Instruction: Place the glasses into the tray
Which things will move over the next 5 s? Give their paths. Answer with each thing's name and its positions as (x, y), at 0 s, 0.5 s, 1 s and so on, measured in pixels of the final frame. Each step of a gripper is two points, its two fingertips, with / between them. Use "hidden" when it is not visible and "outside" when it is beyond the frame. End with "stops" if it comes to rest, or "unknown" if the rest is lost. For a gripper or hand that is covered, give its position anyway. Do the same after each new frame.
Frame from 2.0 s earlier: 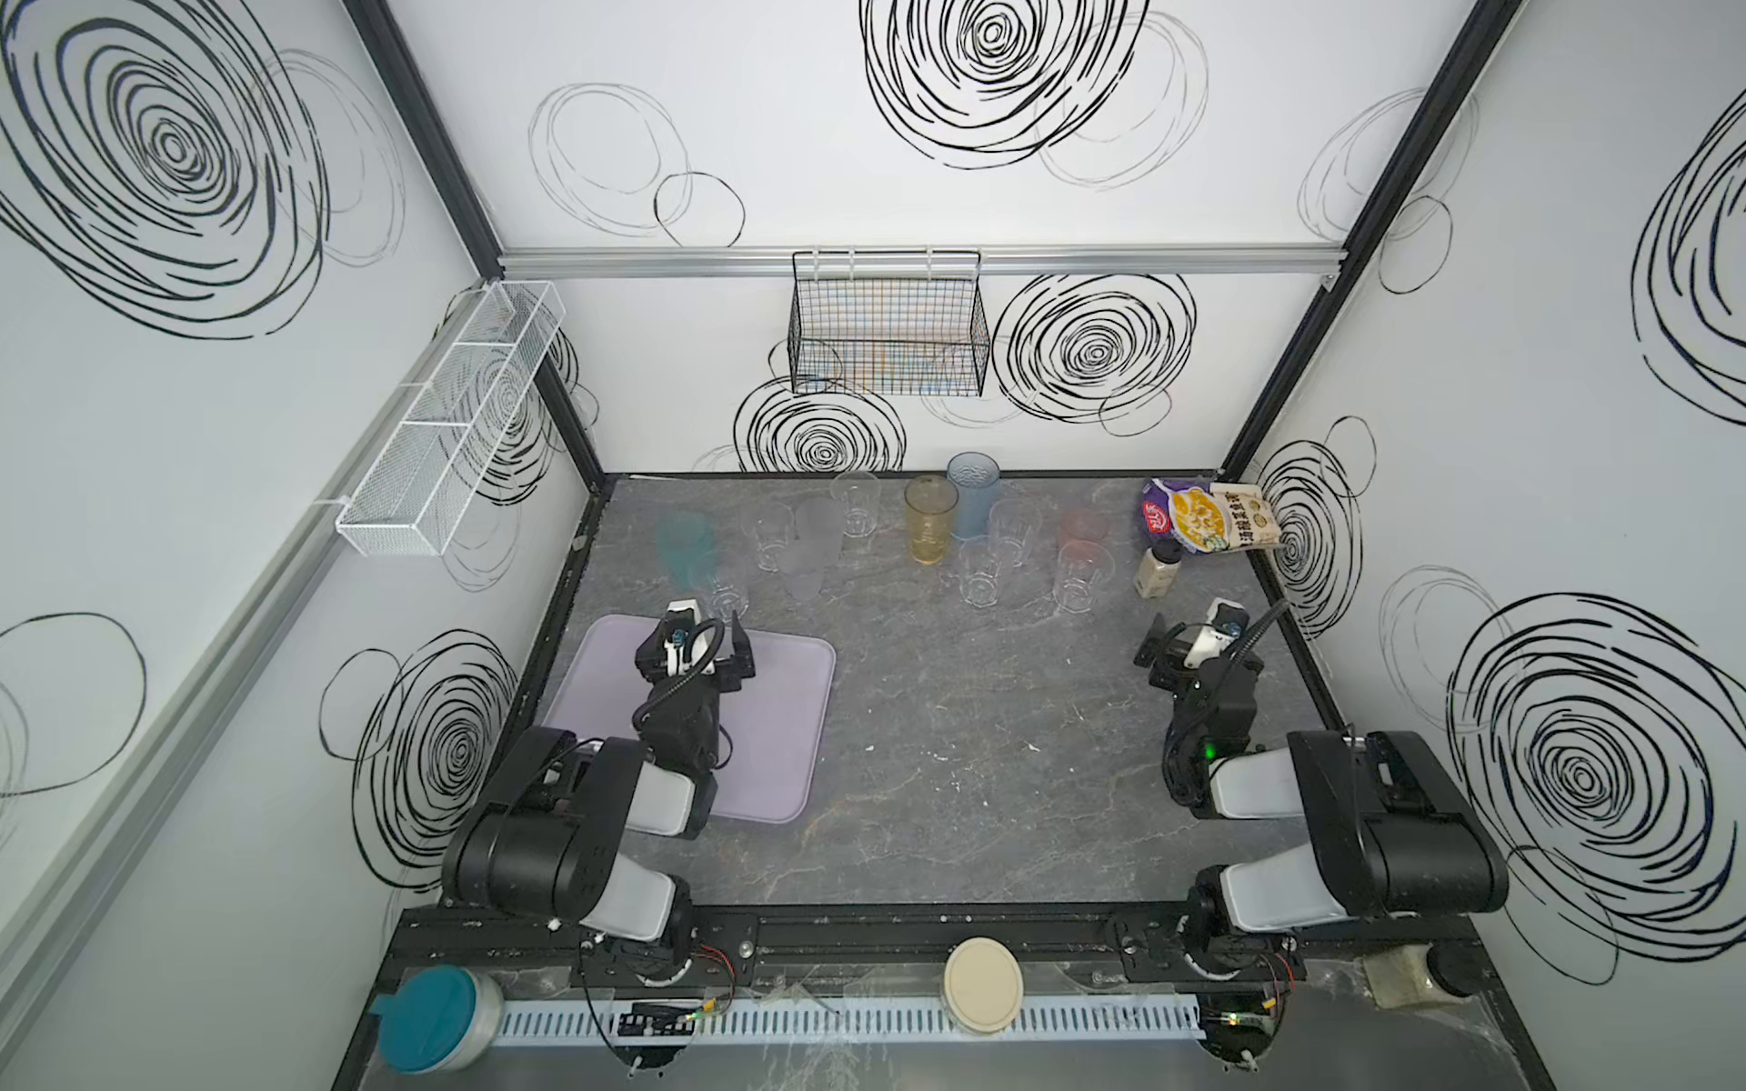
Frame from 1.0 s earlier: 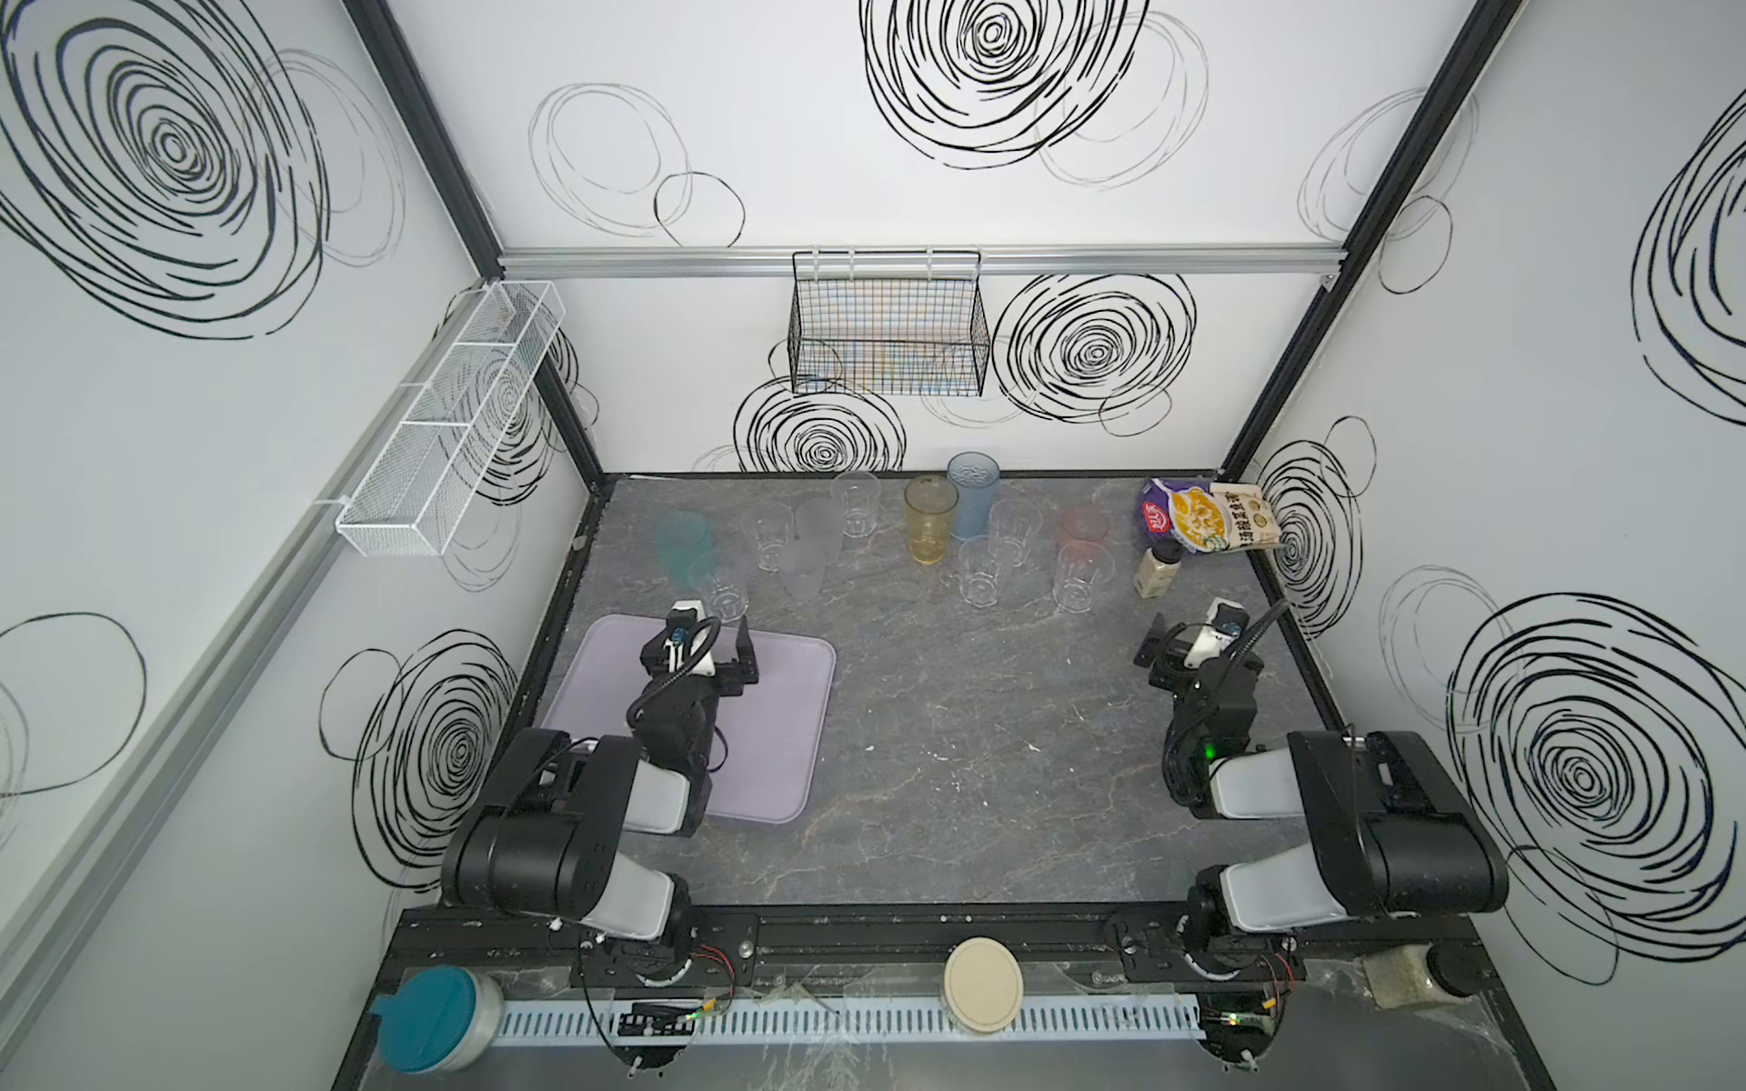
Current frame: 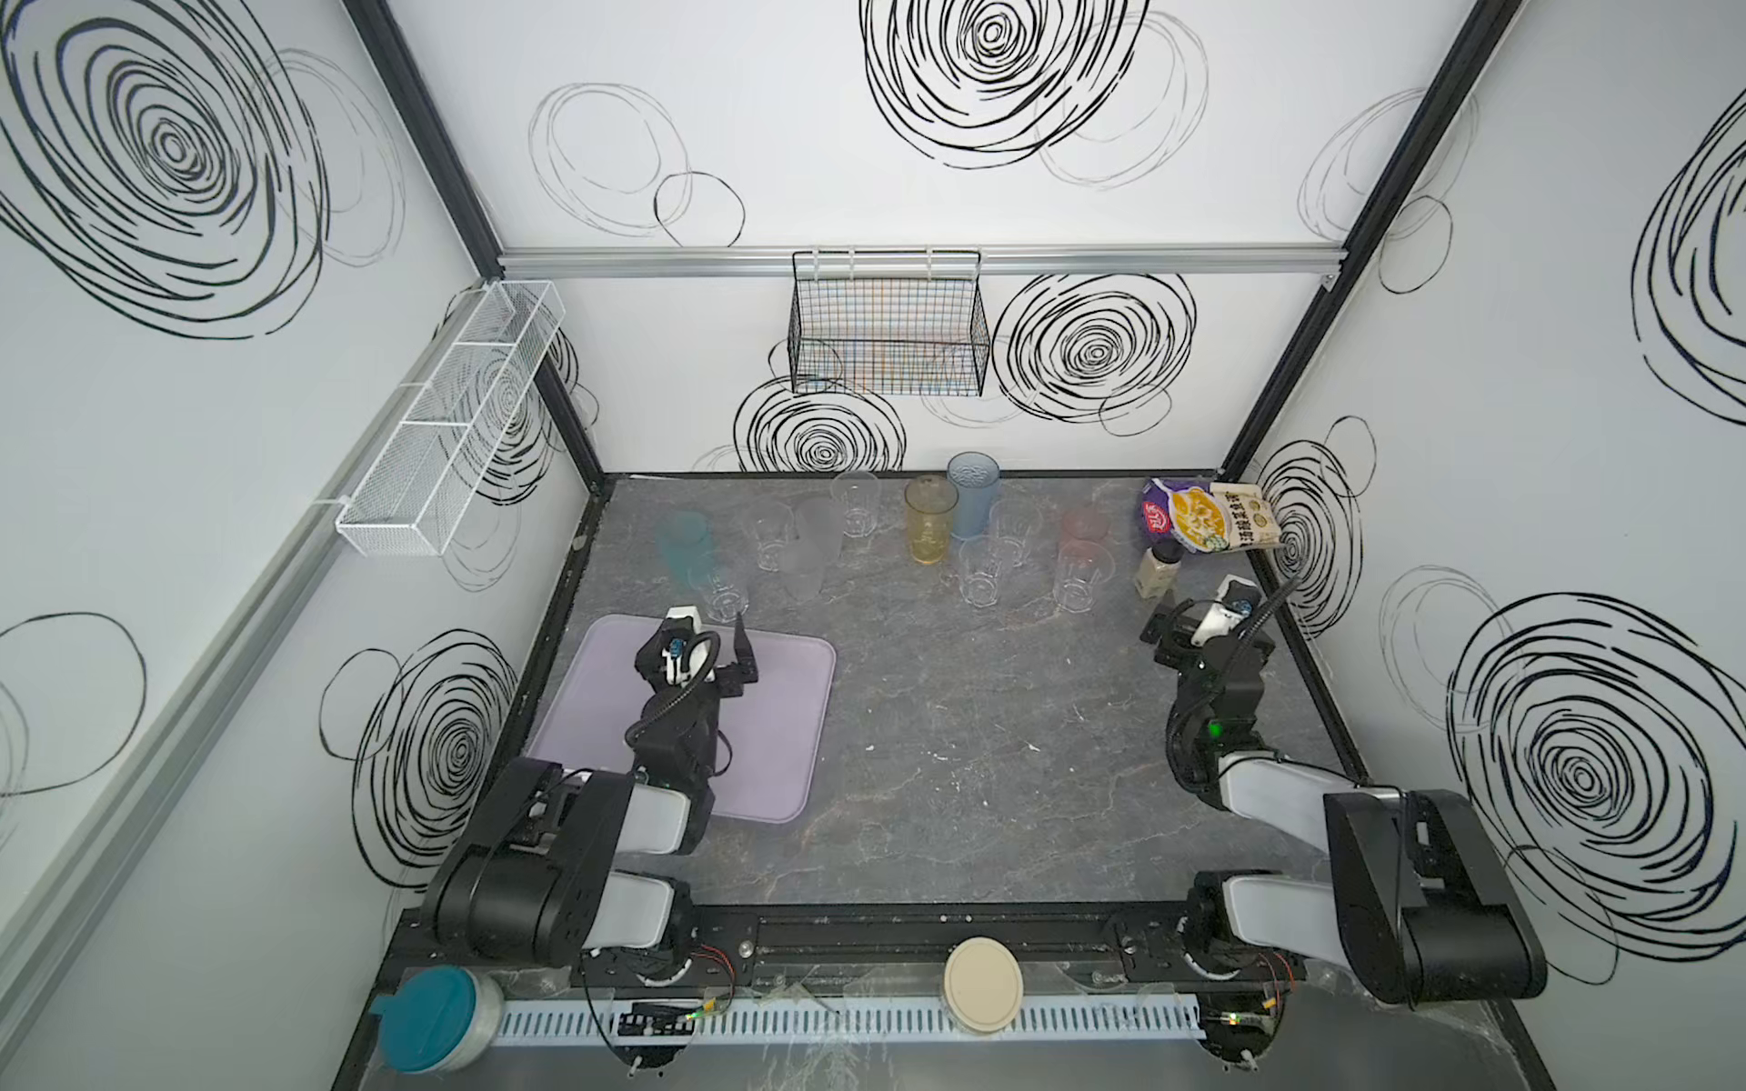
lilac plastic tray: (687, 715) (687, 715) (687, 715) (687, 715) (687, 715) (695, 716) (811, 735) (903, 706) (957, 690) stops
left gripper: (663, 616)/(739, 611) (658, 616)/(734, 600) (638, 543)/(701, 532) (737, 600)/(783, 608) (729, 610)/(773, 620) (702, 594)/(743, 592) (718, 585)/(767, 587) (771, 598)/(809, 601) (803, 618)/(834, 626) (814, 648)/(838, 671) (830, 677)/(849, 711)
right gripper: (1165, 592)/(1209, 608) (1151, 548)/(1195, 559) (1069, 592)/(1075, 630) (884, 685)/(884, 715) (820, 684)/(823, 710) (815, 709)/(818, 725) (928, 700)/(934, 713) (1020, 683)/(1028, 695) (1055, 646)/(1064, 659) (1013, 575)/(1023, 595) (974, 518)/(984, 542)

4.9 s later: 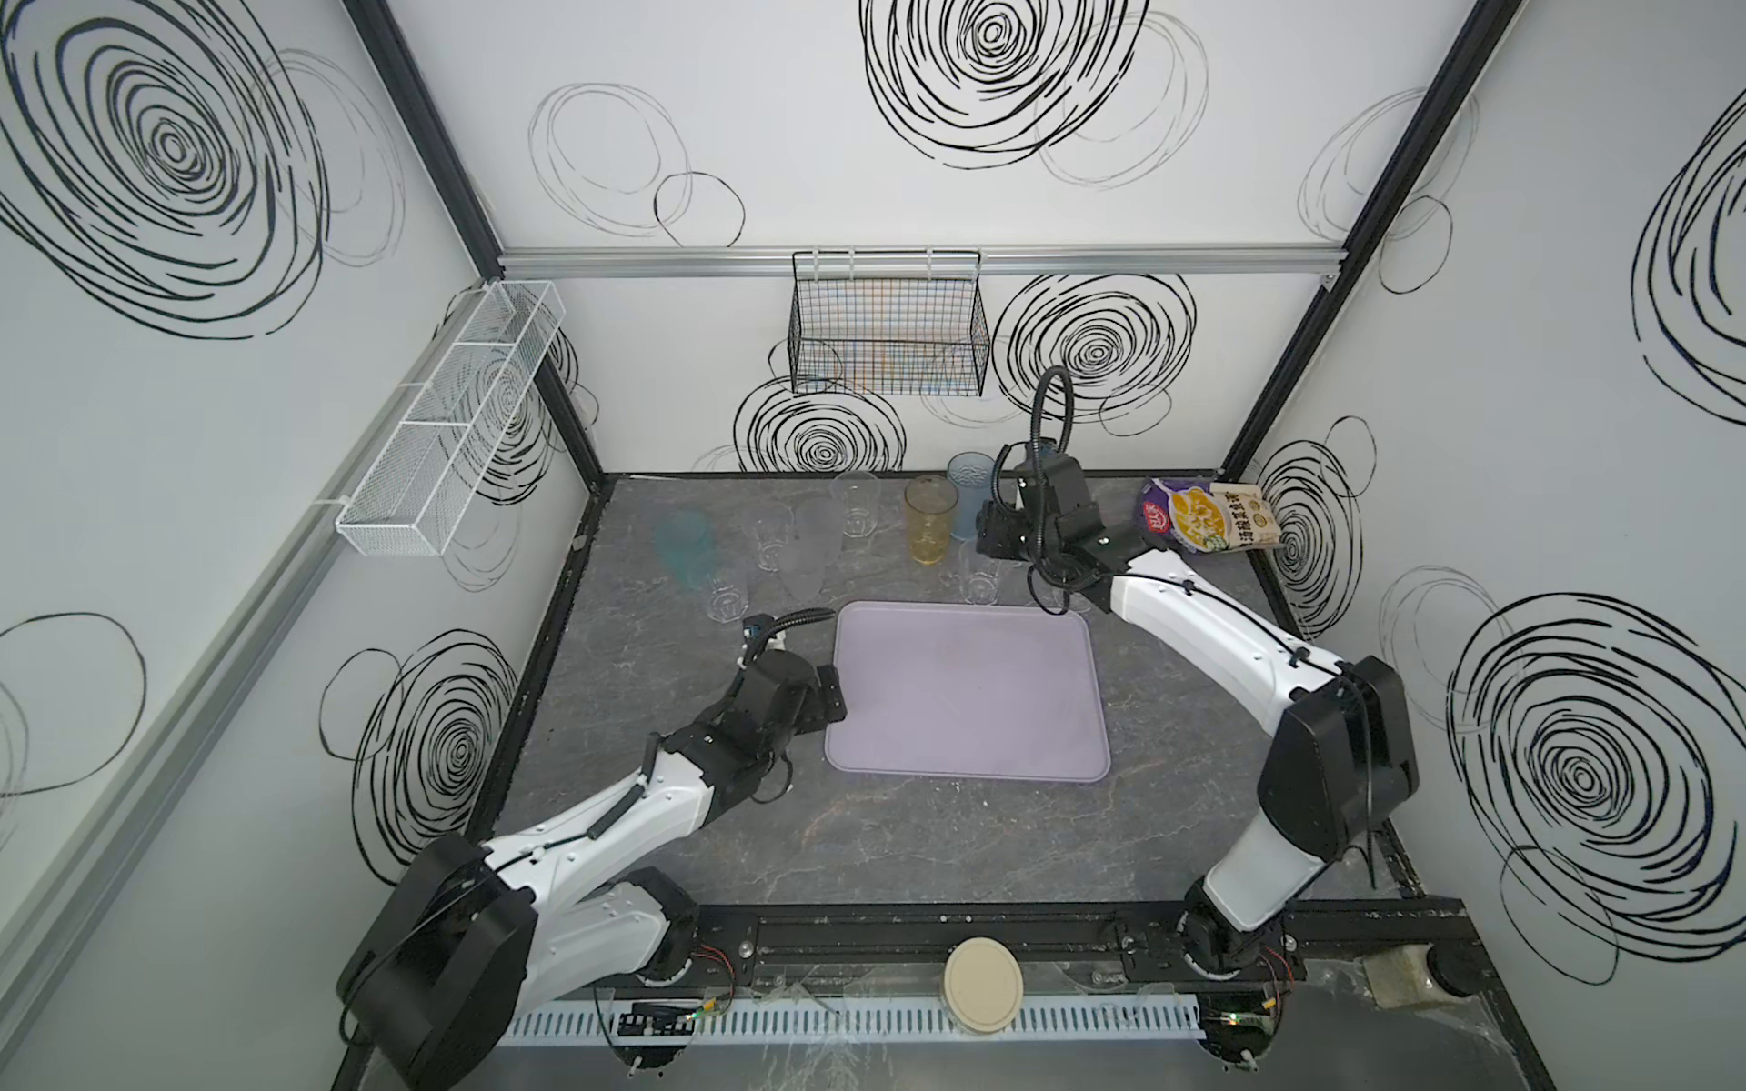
amber glass: (930, 521) (930, 521) (929, 521) (928, 521) (917, 523) (899, 517) (883, 579) (869, 614) (867, 613) (865, 601) (867, 597)
left gripper: (821, 671)/(840, 704) (848, 691)/(867, 729) (844, 697)/(862, 732) (841, 703)/(858, 736) (840, 704)/(857, 734) (825, 675)/(848, 681) (762, 650)/(805, 642) (754, 657)/(799, 648) (764, 668)/(805, 660) stops
right gripper: (982, 524)/(993, 548) (954, 504)/(962, 525) (948, 502)/(958, 518) (942, 500)/(953, 511) (932, 503)/(943, 512) (913, 502)/(924, 511) (896, 561)/(907, 569) (882, 593)/(892, 600) stops

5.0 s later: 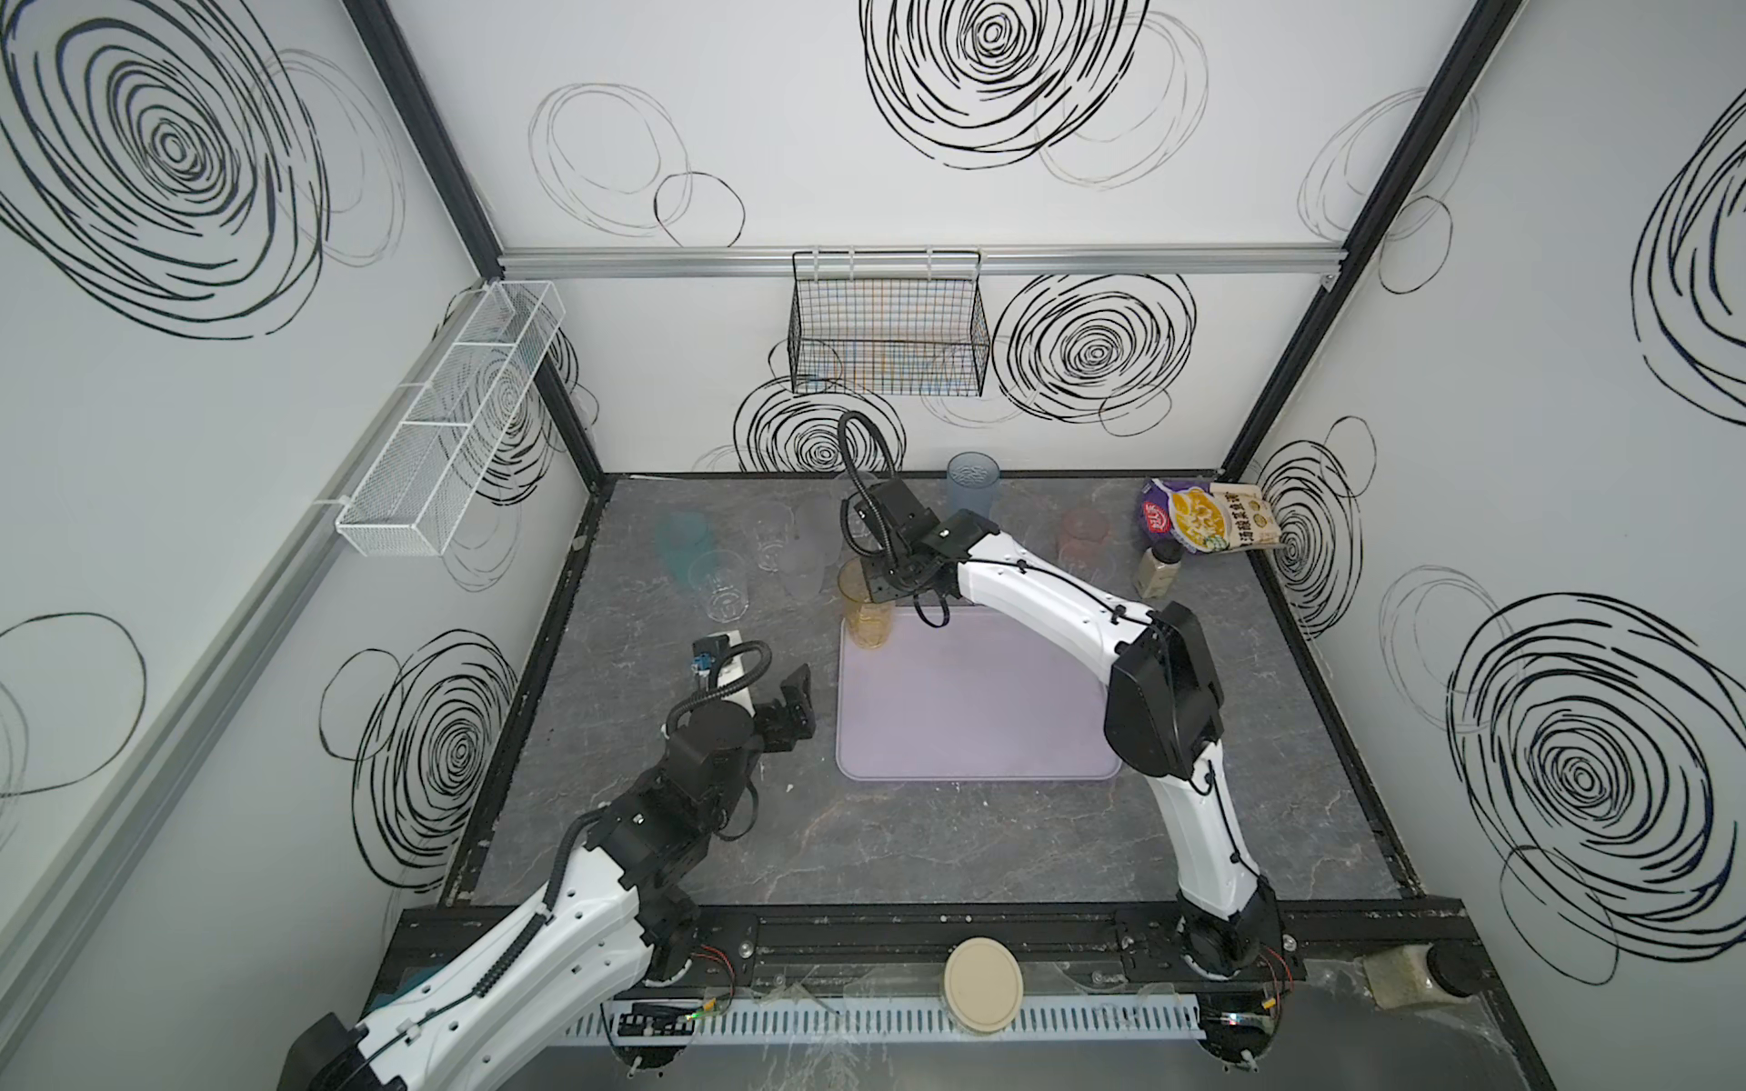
blue glass: (971, 494) (971, 494) (971, 494) (970, 494) (966, 494) (953, 494) (949, 479) (957, 497) (969, 548) (930, 652) (908, 655)
left gripper: (767, 668)/(808, 663) (838, 601)/(877, 595) (891, 559)/(926, 556) (916, 553)/(944, 556) (932, 548)/(955, 555) (914, 544)/(940, 548) (881, 552)/(918, 549) (833, 578)/(878, 573) (770, 605)/(818, 600) (747, 633)/(794, 627) (747, 636)/(793, 630)
right gripper: (873, 586)/(895, 592) (985, 517)/(996, 535) (1032, 475)/(1037, 499) (1006, 470)/(1011, 491) (983, 467)/(989, 484) (972, 469)/(980, 479) (976, 458)/(982, 468) (985, 482)/(990, 493) (997, 538)/(1002, 549) (955, 644)/(960, 655) (929, 645)/(937, 654)

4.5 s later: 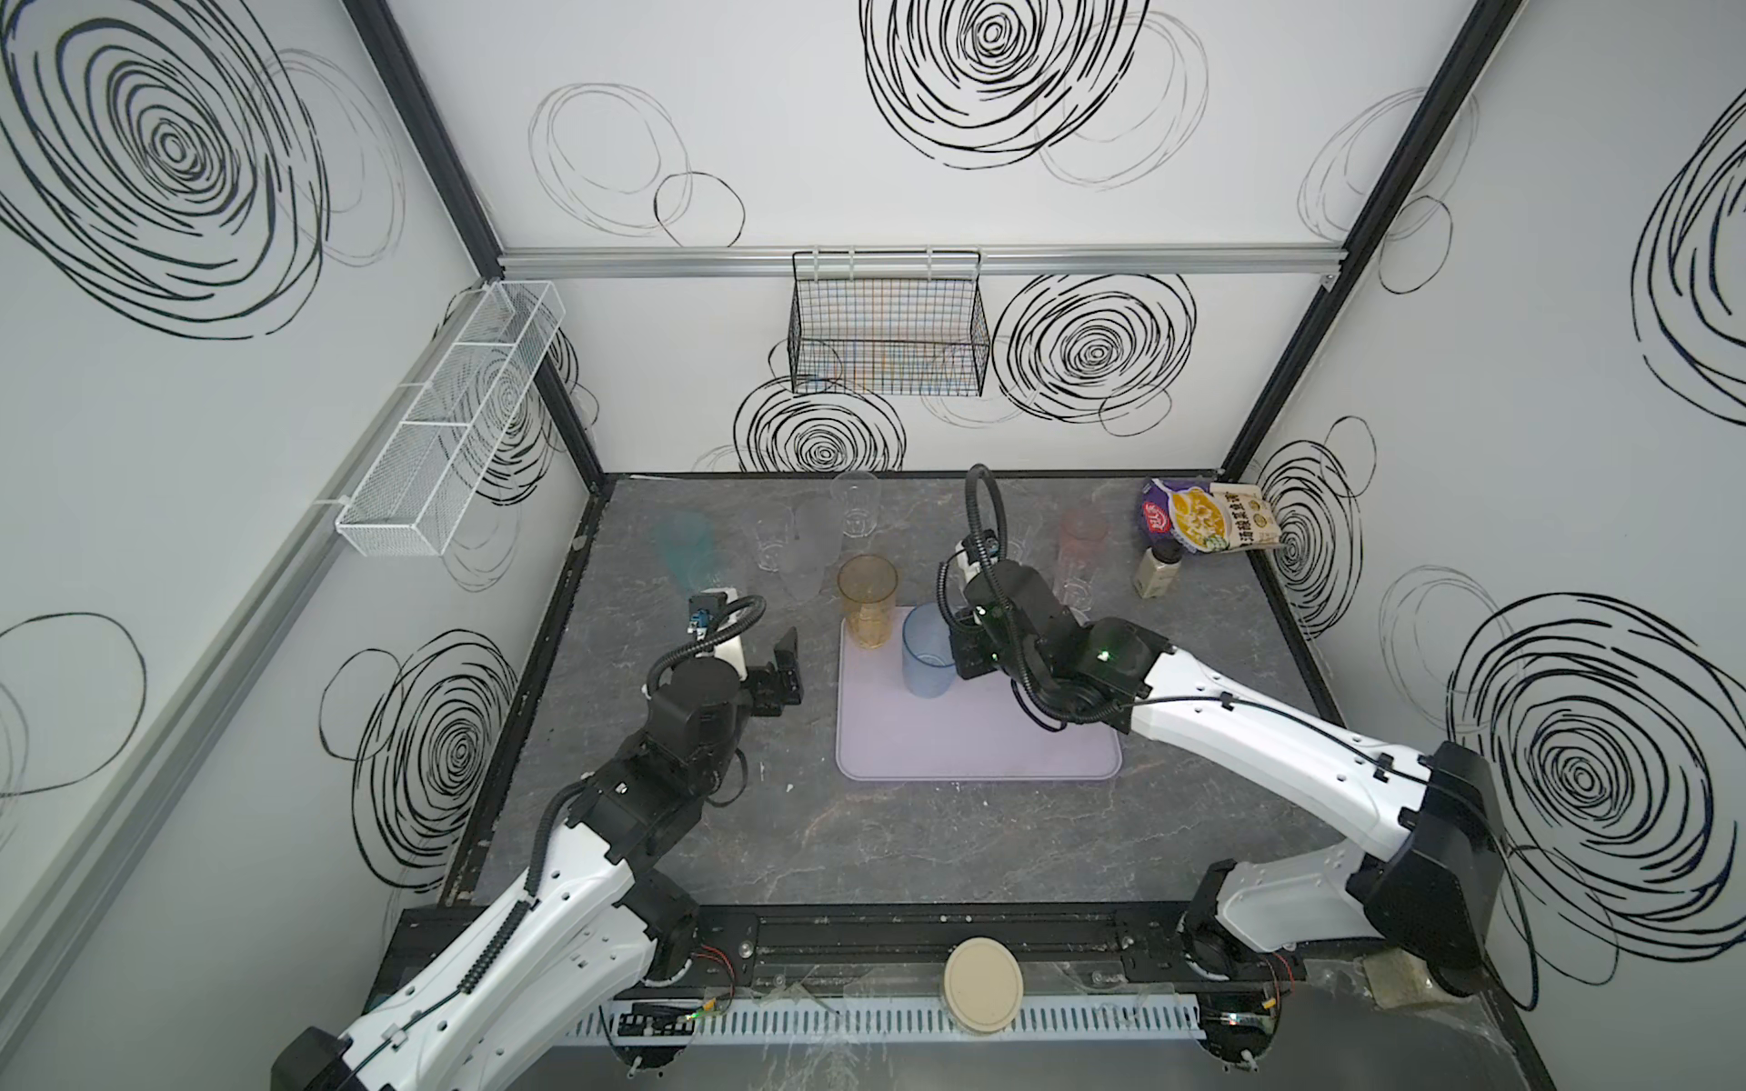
blue glass: (930, 652) (908, 655) (887, 657) (865, 660) stops
teal glass: (687, 551) (687, 551) (687, 551) (687, 551) (687, 551) (687, 551) (687, 551) (687, 551) (687, 550) (685, 548) (668, 499)
left gripper: (747, 633)/(794, 627) (747, 636)/(793, 630) (746, 640)/(792, 633) (745, 644)/(791, 636) (751, 646)/(798, 640) (746, 577)/(786, 573) (701, 511)/(731, 526) (675, 525)/(702, 527) (669, 541)/(692, 538) (671, 545)/(685, 543) (658, 507)/(671, 505)
right gripper: (955, 644)/(960, 655) (929, 645)/(937, 654) (904, 646)/(913, 653) (878, 646)/(889, 652) (876, 649)/(894, 654) (939, 658)/(956, 676) (964, 678)/(982, 699) (968, 684)/(987, 706) stops

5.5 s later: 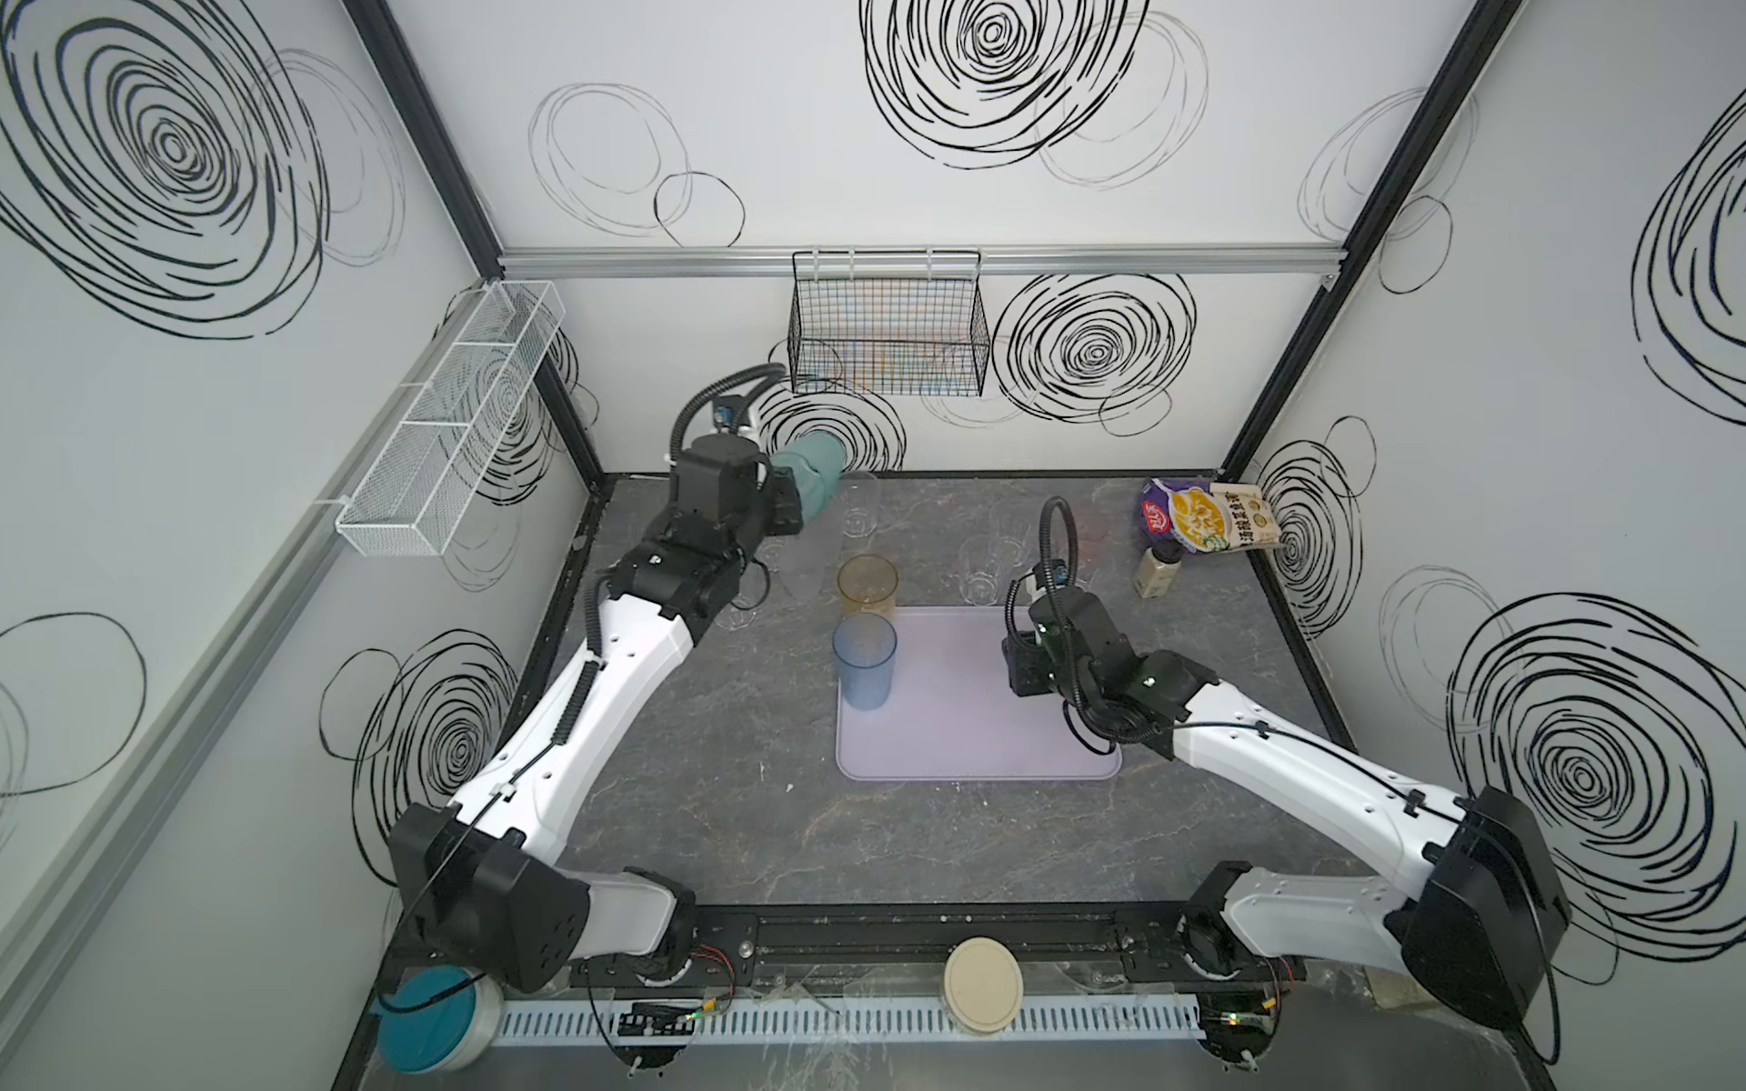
teal glass: (808, 475) (938, 651) (906, 720) (873, 720) stops
left gripper: (783, 491)/(794, 499) (921, 650)/(930, 658) (898, 717)/(906, 723) (868, 717)/(876, 723) (859, 721)/(870, 727) (853, 717)/(869, 723) (853, 695)/(870, 704) (808, 643)/(837, 643) (755, 639)/(794, 634) stops
right gripper: (1007, 666)/(1023, 693) (1042, 658)/(1054, 688) (1037, 671)/(1050, 701) (1023, 682)/(1037, 712) (1015, 688)/(1031, 718) (1009, 694)/(1025, 722) (1005, 697)/(1021, 725) (983, 709)/(999, 736) (957, 699)/(973, 728) (943, 687)/(960, 715) (941, 685)/(955, 712)

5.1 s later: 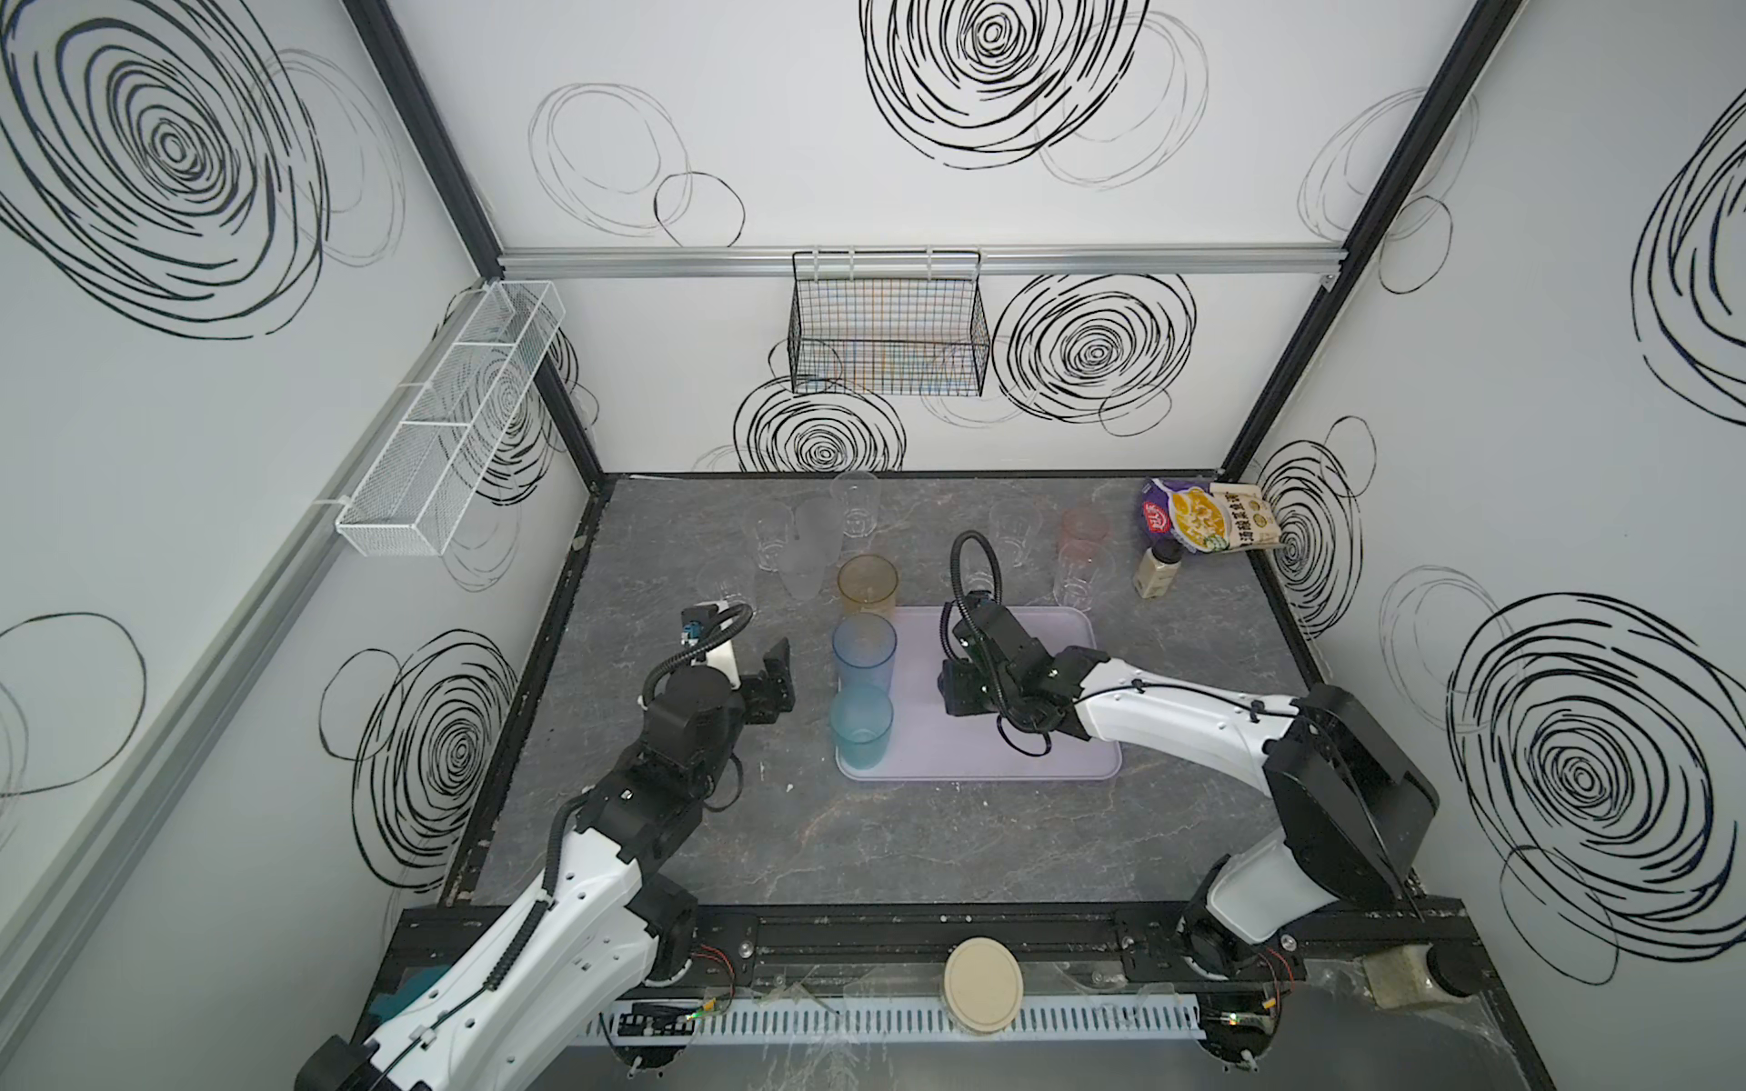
small clear glass: (731, 606) (731, 606) (731, 606) (731, 606) (731, 606) (729, 603) (723, 589) (834, 591) (971, 606) (963, 641) (949, 649)
left gripper: (747, 644)/(788, 638) (734, 596)/(775, 593) (693, 556)/(727, 561) (702, 563)/(729, 571) (707, 581)/(727, 584) (714, 593)/(726, 594) (709, 584)/(720, 584) (820, 587)/(830, 589) (958, 603)/(966, 608) (949, 638)/(958, 644) (941, 625)/(960, 630)
right gripper: (941, 685)/(955, 712) (971, 655)/(984, 682) (992, 621)/(1003, 649) (993, 631)/(1006, 658) (993, 636)/(1007, 663) (993, 636)/(1007, 663) (996, 630)/(1009, 660) (1025, 631)/(1036, 663) (1058, 633)/(1067, 666) (1026, 646)/(1037, 676) (999, 657)/(1009, 687)

